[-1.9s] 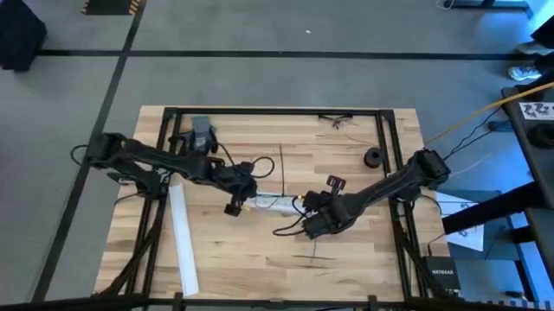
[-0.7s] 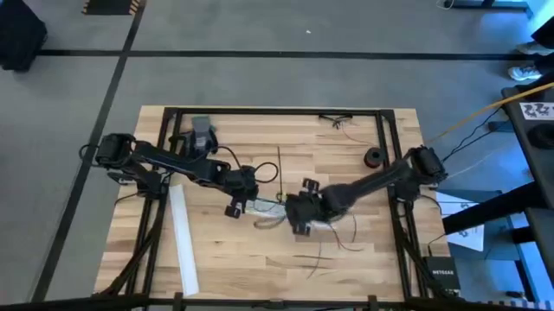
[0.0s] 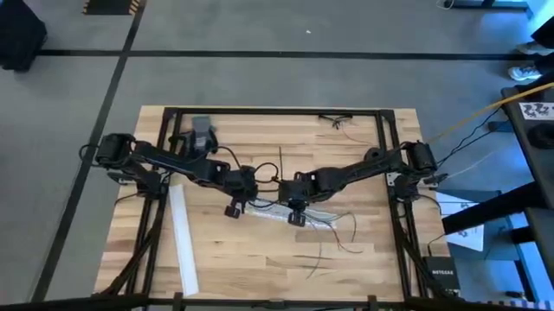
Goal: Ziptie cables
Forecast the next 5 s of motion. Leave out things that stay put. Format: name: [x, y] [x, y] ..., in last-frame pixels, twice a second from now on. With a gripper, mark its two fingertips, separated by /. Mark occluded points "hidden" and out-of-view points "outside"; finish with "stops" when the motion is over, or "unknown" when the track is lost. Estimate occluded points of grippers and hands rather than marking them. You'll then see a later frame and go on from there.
white slotted cable duct: [289, 213] [290, 216] [289, 217] [287, 216] [283, 215] [279, 213] [279, 214] stops
black zip tie: [281, 176] [287, 181] [285, 182] [284, 182] [276, 182] [271, 182] stops
left gripper: [246, 207]/[247, 200] [241, 211]/[242, 202] [240, 212]/[241, 203] [239, 212]/[241, 204] [235, 215]/[236, 206] stops
right gripper: [280, 200]/[280, 204] [284, 204]/[284, 208] [292, 210]/[293, 214] [295, 211]/[296, 216] [297, 212]/[298, 217] [297, 213]/[297, 217] [296, 214]/[297, 220] [295, 219]/[296, 226] [298, 220]/[299, 227] [301, 220]/[302, 227] [304, 225]/[306, 231]

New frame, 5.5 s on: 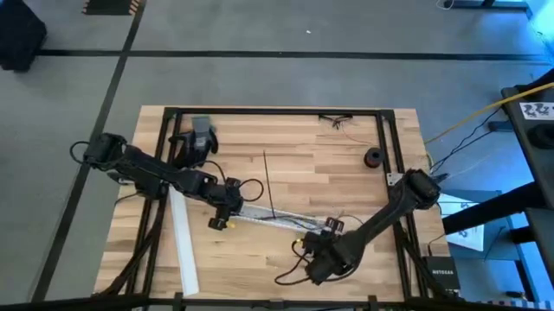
black zip tie: [269, 186] [269, 186] [268, 187] [276, 188] [281, 187] stops
right gripper: [308, 232]/[310, 238] [313, 232]/[315, 237] [313, 231]/[316, 235] [315, 227]/[317, 231] [317, 225]/[320, 230] [309, 224]/[312, 229] [318, 222]/[320, 227] [312, 223]/[314, 228] [309, 223]/[311, 228] [308, 223]/[310, 228] [304, 221]/[306, 226]

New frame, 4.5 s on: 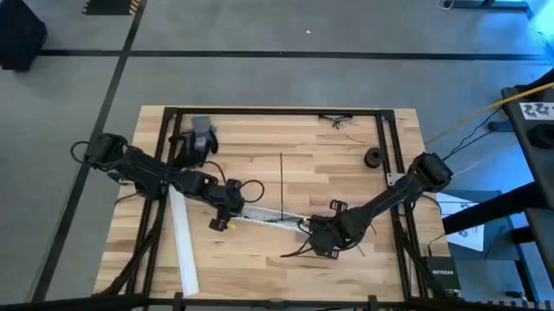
long white duct cover: [183, 238] [183, 238] [183, 238] [183, 238] [183, 238] [183, 238] [183, 238] [183, 238] [183, 238] [186, 239] [197, 236]
black zip tie: [281, 187] [281, 187] [281, 187] [281, 187] [286, 187] [291, 181] stops
left gripper: [234, 215]/[236, 208] [234, 215]/[236, 208] [234, 215]/[236, 208] [235, 215]/[237, 208] [238, 213]/[241, 206] [241, 205]/[243, 195] [227, 206]/[234, 191] [192, 220]/[210, 206] [177, 230]/[197, 219] [178, 229]/[194, 223] [191, 226]/[207, 224]
right gripper: [308, 223]/[310, 228] [304, 221]/[306, 226] [307, 221]/[309, 226] [297, 217]/[299, 224] [284, 206]/[286, 214] [282, 197]/[283, 208] [277, 192]/[277, 209] [275, 203]/[275, 213] [280, 209]/[274, 213] [280, 209]/[274, 213] [281, 203]/[274, 213]

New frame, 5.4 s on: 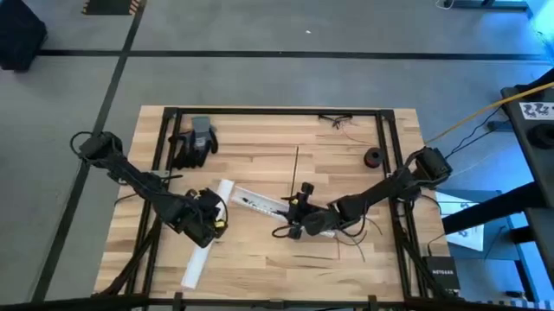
white slotted cable duct: [285, 212] [285, 212] [285, 212] [287, 213] [290, 216] [293, 219] stops
long white duct cover: [208, 233] [208, 233] [209, 233] [202, 228] [210, 221] [218, 214] [226, 203] [230, 197] [233, 196] stops
black zip tie: [294, 179] [294, 179] [294, 179] [296, 181] [299, 183] [301, 185] [301, 188] stops
left gripper: [204, 223]/[220, 225] [206, 218]/[222, 218] [207, 214]/[222, 218] [205, 213]/[218, 219] [212, 218]/[216, 213] [219, 223]/[213, 207] [227, 209]/[232, 189] [231, 202]/[242, 182] [232, 200]/[245, 182] [235, 195]/[246, 181] [244, 186]/[247, 178]
right gripper: [281, 198]/[275, 213] [280, 206]/[275, 219] [280, 201]/[274, 213] [281, 202]/[275, 214] [275, 199]/[271, 214] [269, 196]/[267, 213] [261, 179]/[258, 202] [254, 174]/[254, 198] [248, 177]/[254, 199] [244, 179]/[253, 199] [243, 178]/[250, 199]

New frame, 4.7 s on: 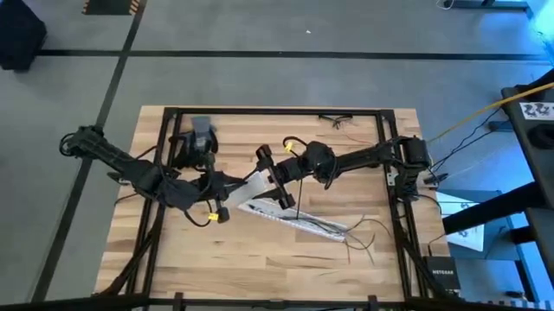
white slotted cable duct: [293, 219] [297, 219] [296, 217] [296, 217] [296, 217] [290, 213] [274, 204] [267, 200] [266, 201] [263, 203] [248, 219]
long white duct cover: [233, 195] [233, 190] [248, 186] [281, 178] [314, 194] [338, 213] [349, 224] [350, 225] [344, 219] [342, 215] [346, 211]
black zip tie: [300, 189] [306, 188] [306, 187] [317, 190] [315, 193] [307, 198] [295, 205] [290, 208] [288, 205] [273, 194] [245, 192]
bundle of thin cables: [322, 226] [325, 226] [325, 226] [325, 226] [325, 226] [319, 219] [301, 201] [294, 194] [294, 194] [290, 196] [274, 213]
left gripper: [237, 193]/[247, 181] [248, 181]/[247, 176] [230, 182]/[226, 167] [234, 195]/[230, 180] [244, 205]/[244, 190] [246, 212]/[248, 198] [232, 215]/[232, 204] [242, 224]/[243, 213] [268, 230]/[270, 217] [288, 211]/[289, 195] [270, 223]/[271, 211]
right gripper: [243, 179]/[252, 199] [242, 178]/[249, 200] [231, 181]/[242, 201] [254, 166]/[260, 188] [274, 186]/[277, 203] [290, 208]/[292, 221] [303, 217]/[305, 232] [307, 218]/[310, 234] [307, 215]/[310, 231] [310, 212]/[312, 227] [309, 208]/[312, 223]

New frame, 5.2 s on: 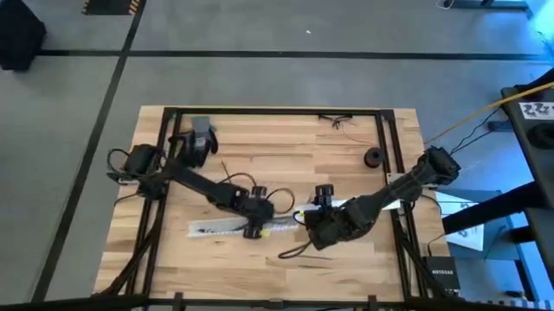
long white duct cover: [347, 209] [347, 210] [347, 209] [346, 211] [347, 218] [347, 224] [339, 227] [337, 225] [336, 223] stops
left gripper: [262, 227]/[263, 217] [263, 229]/[264, 218] [272, 228]/[274, 219] [273, 230]/[276, 220] [274, 238]/[276, 225] [278, 239]/[279, 226] [279, 236]/[280, 225] stops
right gripper: [309, 206]/[312, 221] [308, 206]/[311, 221] [308, 206]/[311, 221] [309, 210]/[312, 225] [308, 215]/[310, 230] [305, 218]/[307, 234] [301, 219]/[302, 234] [298, 219]/[300, 234] [297, 218]/[298, 233] stops

